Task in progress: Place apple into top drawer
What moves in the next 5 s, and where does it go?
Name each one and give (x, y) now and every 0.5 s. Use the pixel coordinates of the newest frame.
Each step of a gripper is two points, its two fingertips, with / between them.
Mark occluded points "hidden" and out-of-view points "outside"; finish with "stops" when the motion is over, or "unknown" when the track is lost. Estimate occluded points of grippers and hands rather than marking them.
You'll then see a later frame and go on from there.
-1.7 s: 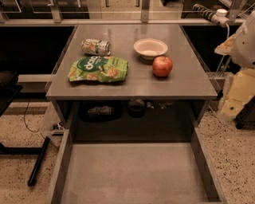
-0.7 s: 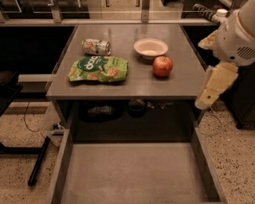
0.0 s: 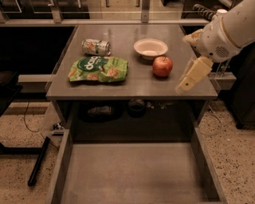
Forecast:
robot gripper: (179, 91)/(183, 39) (174, 86)/(184, 40) (178, 82)/(193, 40) (172, 77)/(186, 37) (165, 77)/(178, 37) (157, 79)/(169, 39) (154, 79)/(165, 42) (153, 78)/(164, 43) (154, 78)/(165, 45) (154, 78)/(164, 49) (155, 75)/(162, 53)

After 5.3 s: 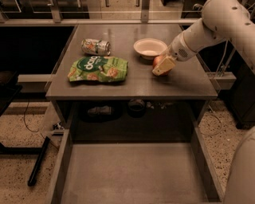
red apple: (163, 65) (160, 66) (163, 67) (168, 69) (173, 71) (180, 90) (178, 115) (173, 122) (166, 133) (159, 138) (154, 140)
robot gripper: (155, 73)/(160, 55) (153, 73)/(158, 55) (155, 75)/(160, 56) (160, 78)/(164, 58) (165, 81)/(168, 59) (171, 101)/(175, 77) (169, 126)/(175, 102) (164, 134)/(170, 111) (158, 143)/(165, 122) (152, 148)/(158, 127) (147, 149)/(155, 129)

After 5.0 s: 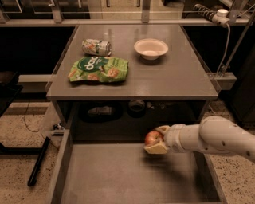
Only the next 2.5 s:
robot gripper: (147, 149)/(155, 129) (144, 151)/(152, 131) (143, 151)/(151, 132) (143, 152)/(152, 131) (143, 156)/(155, 129) (142, 159)/(157, 127)

